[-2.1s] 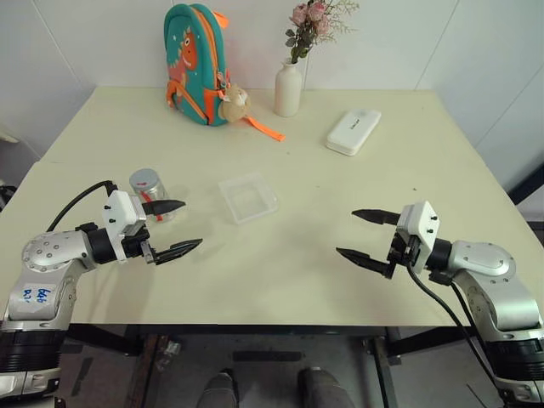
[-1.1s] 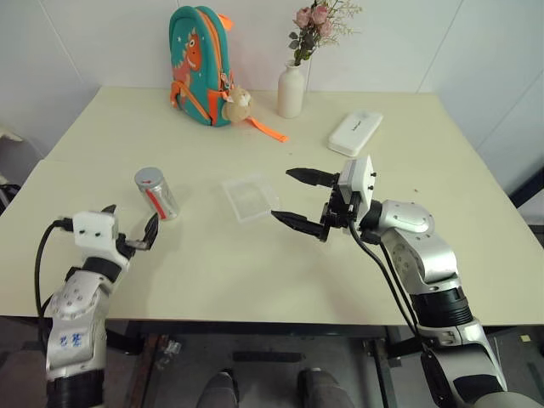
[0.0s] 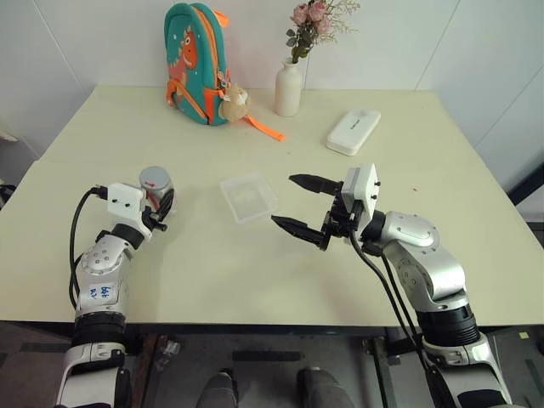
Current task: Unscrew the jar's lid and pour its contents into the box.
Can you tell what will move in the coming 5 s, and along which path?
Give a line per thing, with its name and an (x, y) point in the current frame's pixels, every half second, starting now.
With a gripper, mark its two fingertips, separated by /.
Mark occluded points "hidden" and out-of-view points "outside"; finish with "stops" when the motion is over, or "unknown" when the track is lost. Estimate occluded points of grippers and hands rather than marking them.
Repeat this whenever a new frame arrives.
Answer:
silver jar with red stripe: (160, 194) (205, 207) (235, 221) (239, 225) (247, 231) (245, 231) (231, 224) stops
round grey lid with red mark: (155, 178) (200, 187) (231, 199) (236, 202) (246, 209) (242, 209) (228, 201) stops
left gripper: (144, 185)/(173, 189) (196, 197)/(216, 209) (231, 209)/(244, 228) (237, 211)/(251, 232) (250, 217)/(263, 239) (246, 217)/(259, 241) (233, 211)/(247, 232) stops
right gripper: (288, 178)/(270, 217) (252, 175)/(233, 214) (225, 176)/(209, 212) (225, 183)/(217, 216) (225, 195)/(230, 227) (221, 196)/(228, 235) (221, 167)/(224, 217) (206, 174)/(204, 223) (231, 171)/(228, 214) (270, 166)/(268, 206) (254, 165)/(252, 208)

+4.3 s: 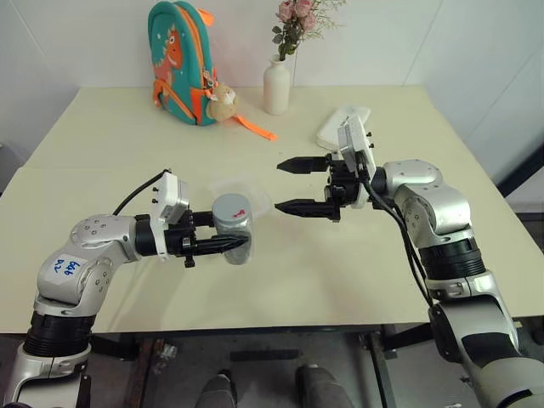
round grey lid with red mark: (231, 208) (230, 205) (229, 202) (229, 202) (231, 204) (233, 203) (232, 202) (231, 205) (232, 205) (231, 201) (250, 169)
right gripper: (276, 167)/(275, 206) (261, 165)/(259, 207) (245, 164)/(243, 209) (243, 162)/(240, 206) (233, 166)/(231, 210) (212, 174)/(210, 218) (233, 172)/(231, 215) (237, 174)/(241, 216) (217, 181)/(216, 221) (208, 185)/(209, 215) (229, 154)/(226, 177)

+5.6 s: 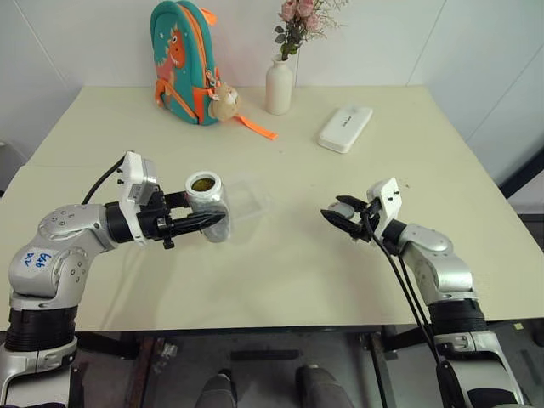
silver jar with red stripe: (209, 207) (200, 174) (194, 148) (201, 143) (214, 127) (218, 131) (195, 121) (128, 147) (112, 184) stops
round grey lid with red mark: (341, 211) (345, 219) (348, 224) hidden hidden hidden hidden hidden hidden hidden (352, 224)
left gripper: (212, 196)/(227, 214) (201, 164)/(216, 180) (193, 139)/(209, 151) (195, 139)/(212, 137) (211, 130)/(228, 120) (218, 134)/(234, 130) (190, 122)/(205, 112) (112, 139)/(140, 143) (95, 175)/(124, 177) (103, 180)/(133, 194) (111, 184)/(142, 211)
right gripper: (336, 197)/(320, 211) (308, 180)/(292, 205) (274, 167)/(259, 201) (277, 174)/(260, 206) (278, 181)/(259, 210) (275, 181)/(256, 209) (277, 184)/(258, 212) (290, 184)/(273, 215) (291, 184)/(275, 214) (299, 188)/(285, 221) (308, 192)/(295, 227)

